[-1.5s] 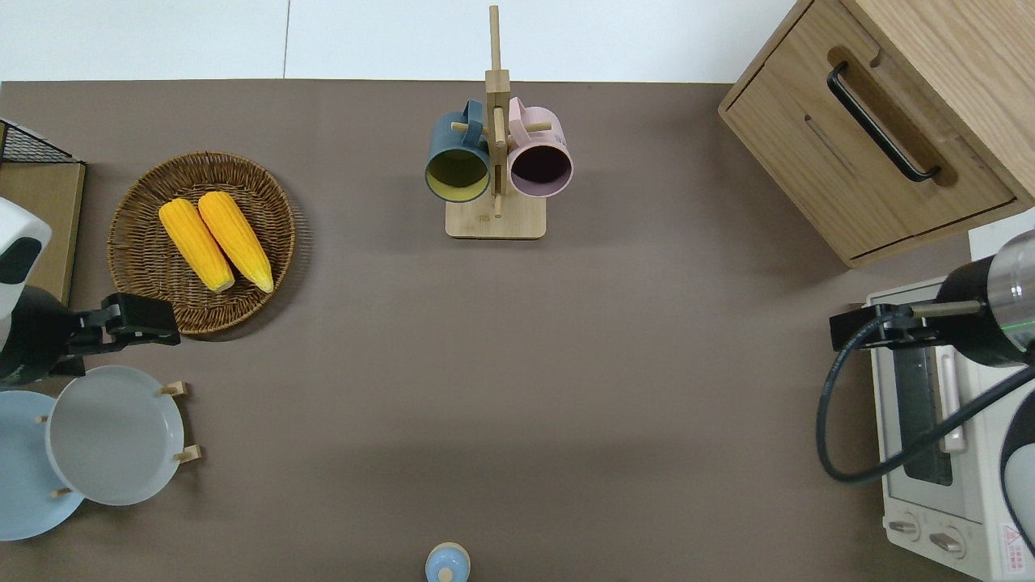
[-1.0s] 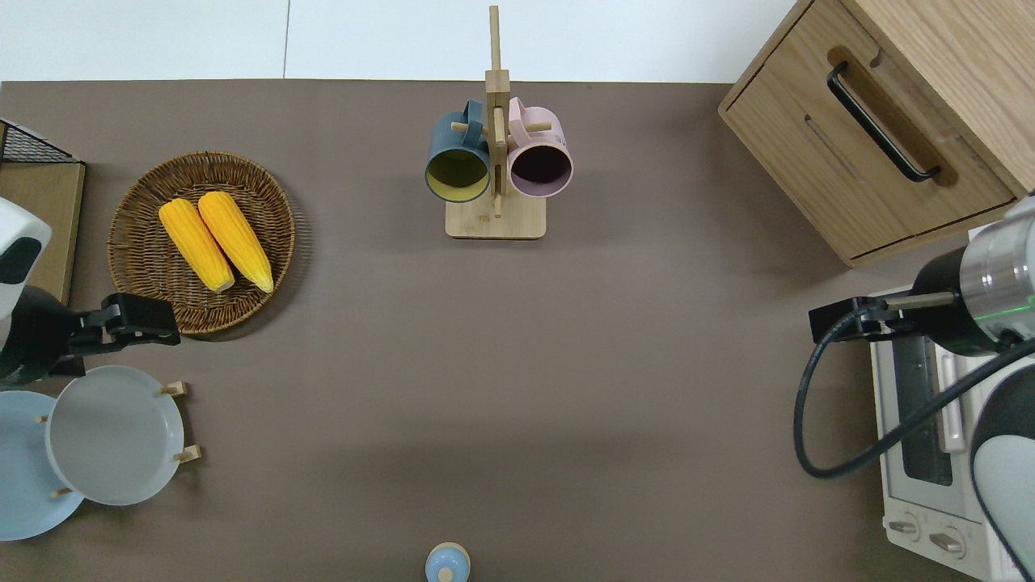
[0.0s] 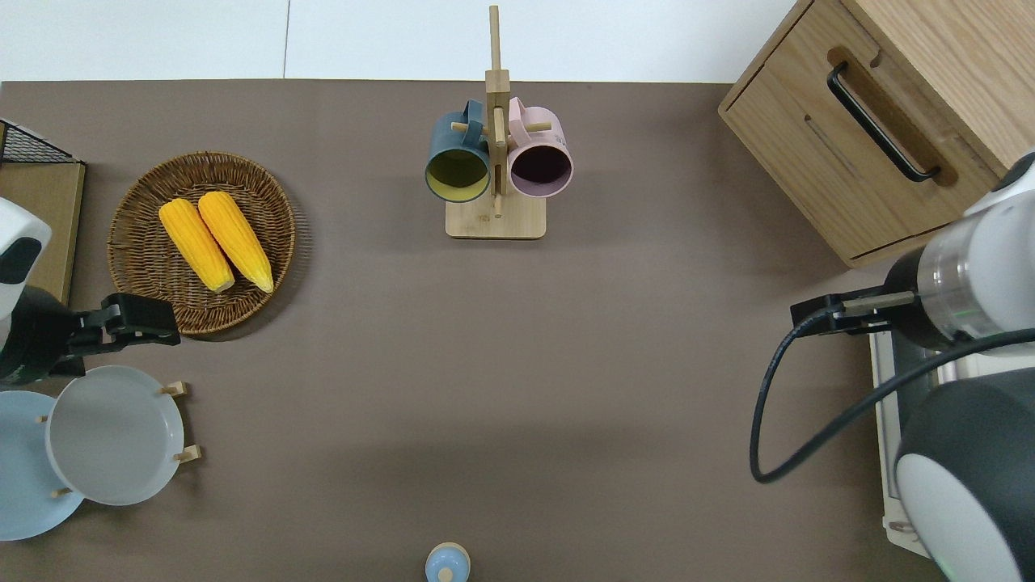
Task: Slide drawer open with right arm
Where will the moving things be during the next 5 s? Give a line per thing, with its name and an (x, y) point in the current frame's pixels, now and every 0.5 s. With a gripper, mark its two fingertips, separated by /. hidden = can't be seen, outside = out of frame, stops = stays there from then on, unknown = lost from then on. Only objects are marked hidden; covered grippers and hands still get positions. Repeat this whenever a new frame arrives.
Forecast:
right gripper: (792, 310)/(796, 330) (801, 317)/(806, 335) (825, 316)/(830, 332) (920, 267)/(916, 283) (890, 244)/(886, 257) (850, 227)/(847, 238) (831, 210)/(827, 219) (823, 174)/(818, 183) (843, 142)/(836, 151) (845, 128)/(839, 138) (859, 117)/(852, 128)

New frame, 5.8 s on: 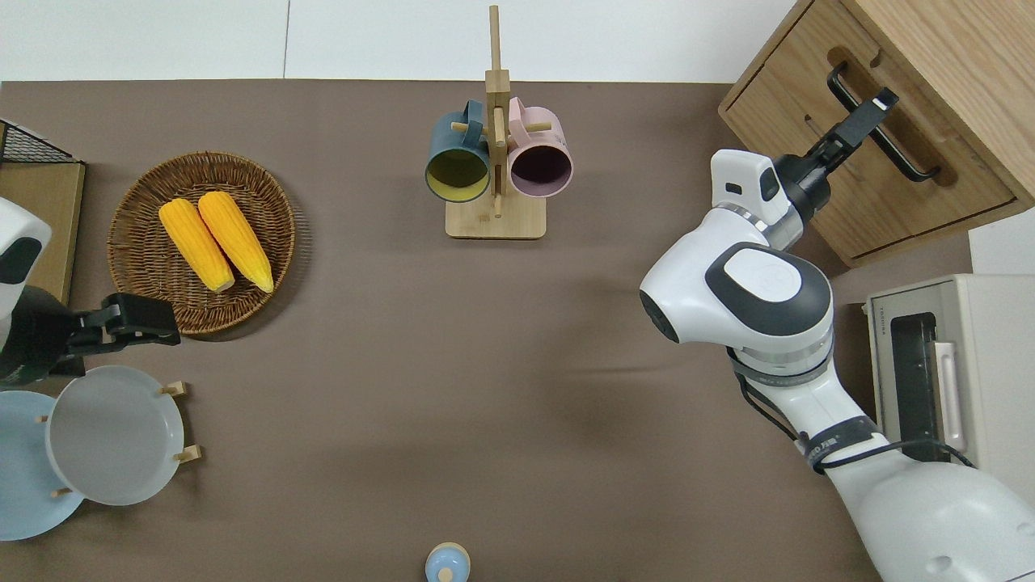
wooden drawer with black handle: (954, 68) (954, 68) (953, 69) (946, 73) (919, 94) (889, 117) (859, 141) (830, 165) (817, 175) stops
small green packet: hidden hidden hidden hidden (888, 147) (863, 165) (829, 191) (798, 218) (784, 231) stops
right gripper: (891, 95)/(883, 108) (880, 101)/(874, 114) (871, 107)/(866, 117) (863, 111)/(858, 121) (828, 136)/(824, 145) (790, 164)/(786, 174) (754, 192)/(749, 203) (720, 221)/(715, 232) (705, 238)/(700, 247) stops

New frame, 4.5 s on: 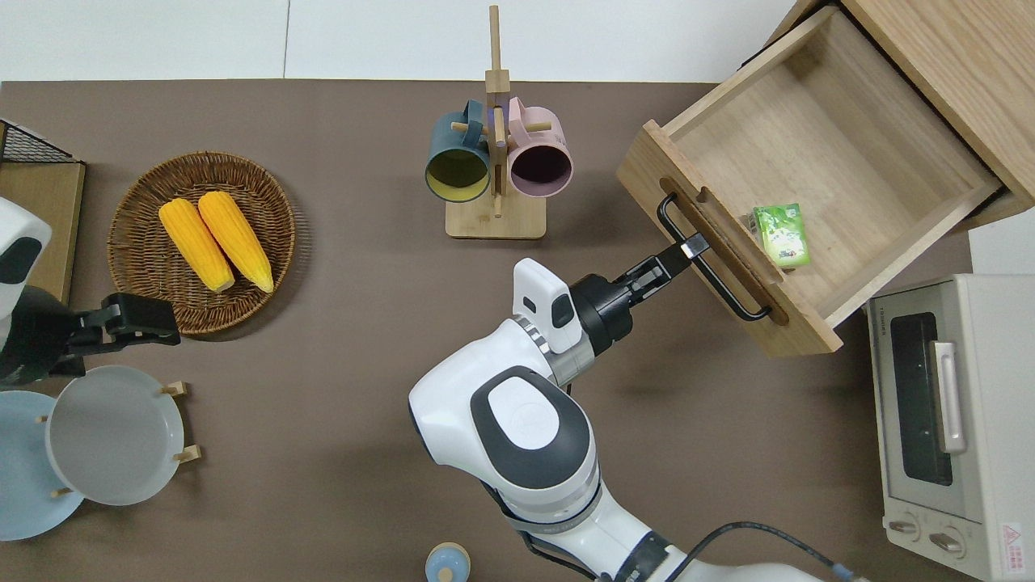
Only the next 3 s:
right gripper: (702, 243)/(697, 252) (707, 239)/(701, 250) (709, 238)/(703, 250) (692, 256)/(688, 268) (710, 282)/(708, 298) (745, 321)/(745, 337) (710, 302)/(713, 321)

